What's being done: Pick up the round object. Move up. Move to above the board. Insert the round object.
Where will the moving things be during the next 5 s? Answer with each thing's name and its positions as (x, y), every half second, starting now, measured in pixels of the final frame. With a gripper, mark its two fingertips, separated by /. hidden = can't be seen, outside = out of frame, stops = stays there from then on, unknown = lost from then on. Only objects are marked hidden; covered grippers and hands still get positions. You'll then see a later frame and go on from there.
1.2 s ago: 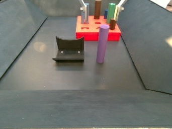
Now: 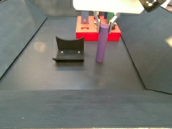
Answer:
purple cylinder peg: (102, 43) (101, 42) (98, 37) (101, 23) (102, 10) (102, 5) (99, 2) (97, 1) (96, 5) (96, 8) (97, 9)
gripper: (99, 32)/(109, 32) (97, 30)/(108, 31) (94, 25)/(105, 26) (97, 8)/(108, 9) outside outside outside outside outside outside outside

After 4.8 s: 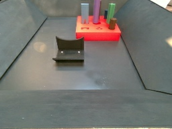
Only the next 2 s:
purple cylinder peg: (96, 9) (98, 9) (99, 9) (99, 10) (99, 11)
gripper: outside outside outside outside (96, 7)/(103, 8)

